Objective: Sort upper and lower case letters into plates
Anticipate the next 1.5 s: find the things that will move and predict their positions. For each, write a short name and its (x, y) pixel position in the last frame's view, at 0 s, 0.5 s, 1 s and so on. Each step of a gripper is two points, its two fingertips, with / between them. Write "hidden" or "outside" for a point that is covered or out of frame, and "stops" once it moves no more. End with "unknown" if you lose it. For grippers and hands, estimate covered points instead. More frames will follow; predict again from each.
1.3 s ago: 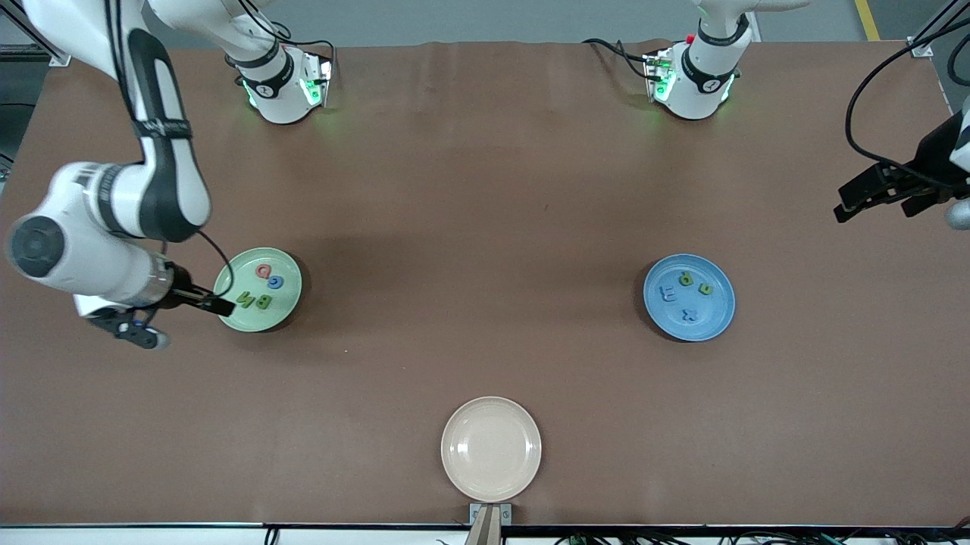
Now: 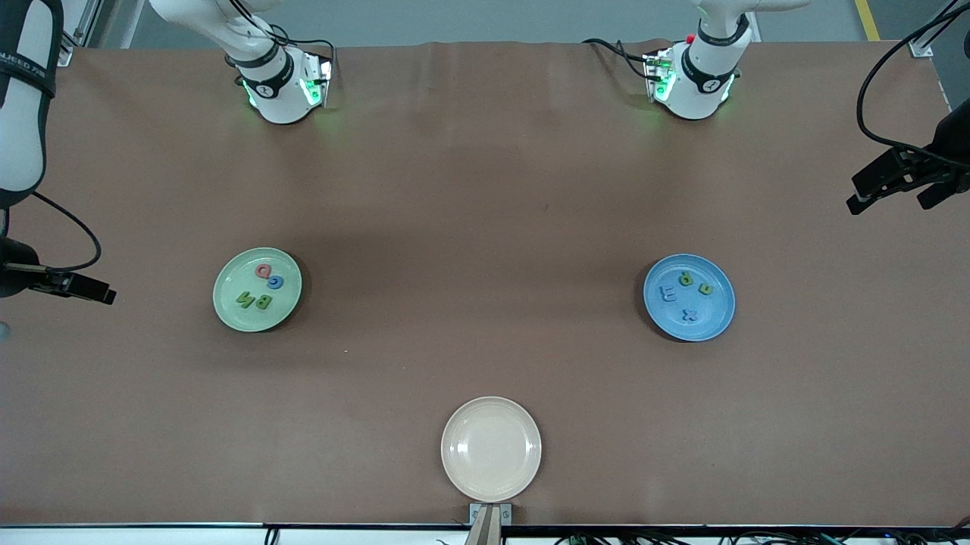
robot's right gripper: (61, 289)/(113, 299) (75, 272)/(128, 277) (67, 243)/(122, 245) (72, 230)/(129, 231)

